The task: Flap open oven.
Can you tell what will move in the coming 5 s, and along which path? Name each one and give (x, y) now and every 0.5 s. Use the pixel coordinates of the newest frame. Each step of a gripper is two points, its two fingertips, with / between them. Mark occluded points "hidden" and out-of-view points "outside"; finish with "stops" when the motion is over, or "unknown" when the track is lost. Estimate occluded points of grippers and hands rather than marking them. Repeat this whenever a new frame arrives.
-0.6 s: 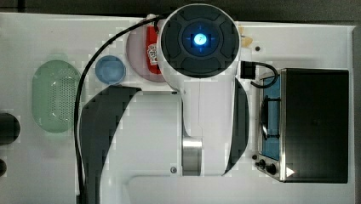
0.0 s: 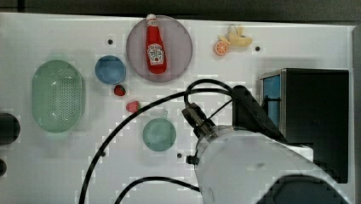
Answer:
blue oven door with black handle: (271, 117) (271, 117) (271, 117) (271, 117) (271, 117) (271, 117) (271, 117) (270, 117) (265, 117) (255, 117) (244, 116)
gripper: (225, 156)/(198, 120) (216, 146)/(201, 127) (216, 147)/(206, 137) (265, 146)/(253, 141) (289, 131)/(277, 128) (284, 128)/(274, 126) (280, 124)/(270, 123) (279, 123)/(270, 122) (268, 120)/(258, 120) (249, 116)/(240, 117) (227, 116)/(220, 117)

